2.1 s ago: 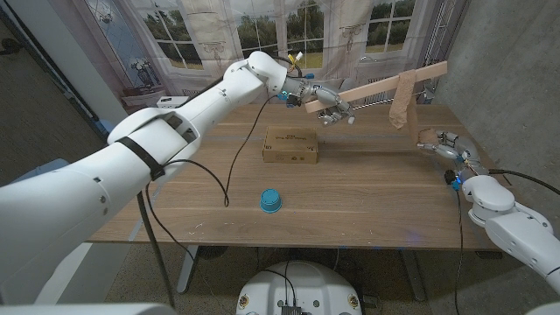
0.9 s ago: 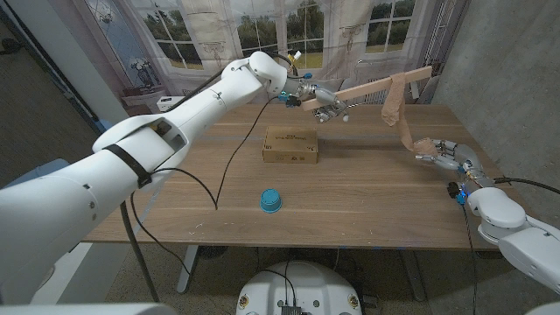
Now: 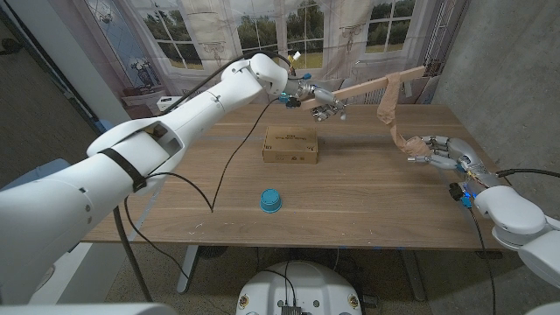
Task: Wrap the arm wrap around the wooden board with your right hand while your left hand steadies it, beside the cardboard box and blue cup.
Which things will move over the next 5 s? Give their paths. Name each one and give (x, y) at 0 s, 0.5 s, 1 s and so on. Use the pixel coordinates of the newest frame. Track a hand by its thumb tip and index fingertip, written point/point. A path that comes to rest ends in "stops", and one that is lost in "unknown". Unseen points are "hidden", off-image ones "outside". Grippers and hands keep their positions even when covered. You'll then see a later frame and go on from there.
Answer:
wooden board with metal clips: (364, 88) (362, 92) (362, 99) (364, 105) (366, 108) (367, 112) (369, 115) (370, 116) (371, 116) (372, 115) (375, 113)
beige arm wrap: (397, 118) (395, 120) (395, 122) (396, 121) (396, 115) (398, 102) (396, 92) (394, 83) (396, 81) (401, 86) (408, 93)
left robot hand: (343, 109)/(342, 118) (342, 111)/(341, 120) (339, 116)/(340, 125) (339, 119)/(340, 129) (340, 122)/(342, 131) (342, 123)/(344, 134) (343, 125)/(345, 136) stops
right robot hand: (408, 159)/(417, 140) (403, 156)/(412, 134) (398, 149)/(407, 124) (396, 141)/(405, 113) (394, 131)/(403, 101) (396, 112)/(401, 81) (394, 90)/(399, 56) (393, 71)/(398, 37) (398, 58)/(405, 25) (409, 58)/(418, 29) (422, 67)/(433, 42)

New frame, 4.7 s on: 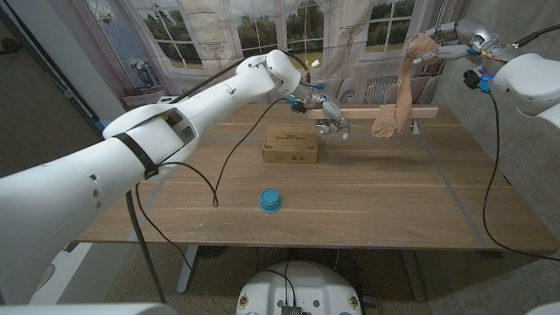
wooden board with metal clips: (373, 114) (376, 112) (378, 109) (378, 105) (378, 102) (375, 99) (372, 97) (370, 97) (368, 97) stops
beige arm wrap: (403, 89) (411, 95) (412, 99) (411, 103) (409, 106) (406, 107) (402, 107) (401, 110) (399, 113) (401, 114) (404, 115)
left robot hand: (345, 126)/(346, 136) (348, 125)/(348, 136) (349, 123)/(349, 134) (349, 121)/(349, 132) (350, 119)/(350, 129) (348, 116)/(348, 126) (347, 114)/(347, 124) (345, 114)/(345, 123) stops
right robot hand: (414, 61)/(423, 34) (428, 71)/(440, 48) (432, 87)/(444, 69) (433, 106)/(446, 91) (433, 123)/(446, 112) (425, 133)/(438, 123) (418, 144)/(431, 133) (415, 151)/(426, 138) (414, 157)/(421, 140) (416, 153)/(422, 133) (419, 144)/(425, 121)

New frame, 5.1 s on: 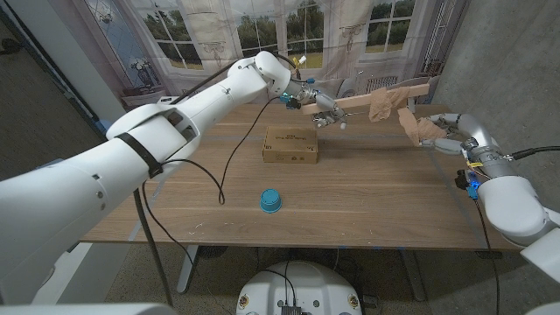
wooden board with metal clips: (366, 100) (364, 104) (362, 108) (361, 112) (361, 116) (360, 117) (357, 117) (349, 116) (338, 115) (330, 114) (327, 115)
beige arm wrap: (404, 115) (404, 108) (404, 102) (403, 96) (400, 92) (395, 92) (388, 95) (378, 97) (368, 100) (363, 101) (357, 107)
left robot hand: (342, 116)/(342, 126) (341, 120)/(342, 131) (340, 125)/(341, 135) (338, 129)/(340, 140) (336, 132)/(338, 144) (335, 133)/(336, 144) (331, 132)/(333, 144) (323, 131)/(325, 143) (315, 129)/(316, 140) (310, 128)/(310, 139) (307, 129)/(305, 138)
right robot hand: (419, 143)/(425, 119) (417, 128)/(422, 102) (415, 113)/(419, 85) (413, 95)/(417, 65) (408, 79)/(412, 48) (399, 72)/(404, 42) (390, 75)/(399, 48) (384, 80)/(393, 55) (380, 86)/(391, 61) (378, 83)/(391, 61) (377, 74)/(389, 58)

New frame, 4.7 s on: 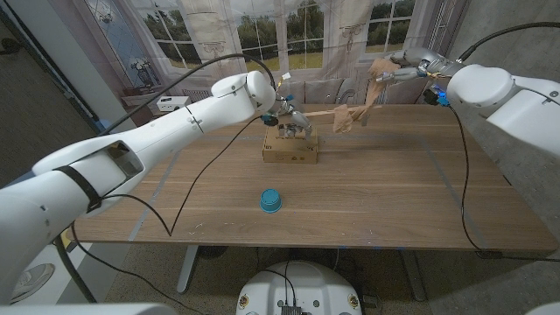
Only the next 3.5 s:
wooden board with metal clips: (328, 114) (326, 115) (324, 116) (311, 122) (301, 130) (296, 144) stops
beige arm wrap: (362, 101) (353, 111) (344, 121) (330, 127) (324, 134) (325, 146) (324, 150) (321, 152)
left robot hand: (308, 128)/(307, 138) (306, 129)/(304, 138) (304, 130)/(300, 138) (290, 132)/(287, 139) (286, 131)/(282, 138) (286, 132)/(283, 140) (294, 129)/(287, 128) (303, 125)/(292, 112)
right robot hand: (377, 79)/(390, 58) (377, 71)/(388, 58) (376, 63)/(385, 58) (377, 59)/(386, 55) (376, 58)/(386, 53) stops

